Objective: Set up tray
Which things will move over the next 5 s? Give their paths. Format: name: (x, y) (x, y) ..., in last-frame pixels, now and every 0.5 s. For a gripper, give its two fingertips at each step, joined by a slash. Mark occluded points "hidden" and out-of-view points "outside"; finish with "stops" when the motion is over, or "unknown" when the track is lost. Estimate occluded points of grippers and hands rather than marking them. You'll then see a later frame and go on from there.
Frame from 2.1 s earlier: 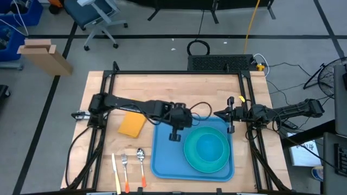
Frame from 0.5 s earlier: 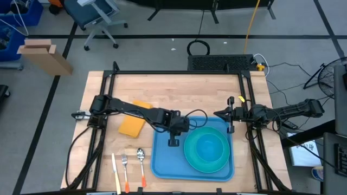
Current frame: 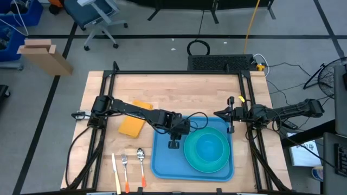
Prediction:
robot's left gripper: (182, 133)/(181, 136) (182, 125)/(181, 134) (160, 121)/(160, 121) (144, 111)/(144, 112) (135, 103)/(136, 103) (135, 97)/(142, 103) (133, 96)/(139, 102) (131, 103)/(136, 107) (134, 99)/(139, 104) (135, 100)/(139, 104) (137, 101)/(138, 103)

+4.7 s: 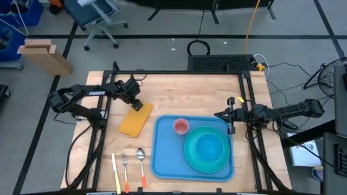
folded yellow napkin: (136, 119) (136, 116) (147, 101) (157, 112) (163, 137) (169, 158) (165, 150) (162, 144) stops
robot's left gripper: (135, 100)/(139, 105) (139, 101)/(139, 101) (146, 88)/(146, 88) (149, 98)/(149, 98) (154, 130)/(154, 130) (163, 152)/(163, 153) (159, 140)/(159, 140) (155, 131)/(155, 131) (155, 126)/(157, 129) (151, 120)/(155, 128) (162, 147)/(163, 157)

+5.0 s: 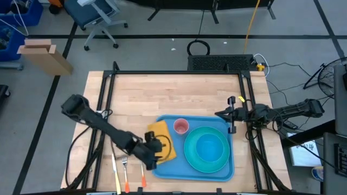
folded yellow napkin: (162, 142) (162, 142) (162, 142) (162, 142) (163, 146) (164, 150) stops
robot's left gripper: (162, 147)/(163, 157) (174, 151)/(175, 161) (171, 150)/(172, 159) (171, 155)/(171, 158) (171, 163)/(171, 164) (170, 168)/(170, 169) (169, 162)/(168, 170) (150, 160)/(151, 165) (157, 166)/(158, 167) (152, 127)/(152, 127) (141, 148)/(141, 148)

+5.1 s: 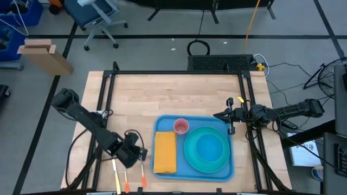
orange-handled spoon: (142, 166) (142, 166) (142, 166) (142, 166) (138, 167) (140, 164) (156, 156) (168, 152) (171, 153) stops
robot's left gripper: (141, 153)/(141, 153) (141, 163)/(148, 165) (136, 163)/(145, 166) (138, 162)/(143, 164) (141, 162)/(141, 163) (143, 159)/(144, 160) (159, 151)/(159, 151) (171, 148)/(171, 148) (174, 150)/(174, 150) (174, 149)/(174, 149) (171, 148)/(172, 148)

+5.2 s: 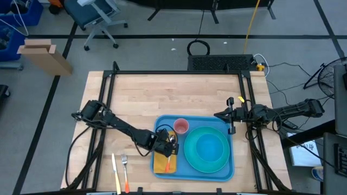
orange-handled fork: (126, 173) (126, 173) (126, 173) (126, 173) (126, 173) (126, 173) (129, 169) (144, 157) (163, 149) (165, 152) (163, 154)
robot's left gripper: (171, 148)/(173, 149) (163, 153)/(168, 155) (127, 172)/(131, 172) (122, 169)/(128, 170) (122, 167)/(128, 168) (125, 167)/(128, 168) (129, 163)/(129, 163) (147, 151)/(147, 151) (167, 143)/(167, 143) (167, 146)/(167, 147) (164, 150)/(165, 150)

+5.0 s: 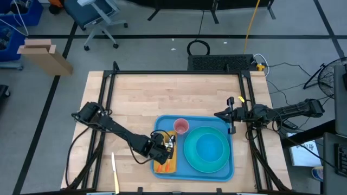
robot's left gripper: (164, 150)/(165, 150) (166, 150)/(166, 151) (163, 150)/(166, 151) (146, 154)/(150, 156) (124, 174)/(127, 175) (121, 171)/(125, 172) (140, 152)/(142, 154) (129, 108)/(132, 111) (113, 140)/(116, 141) (120, 170)/(124, 171) (125, 168)/(127, 170)

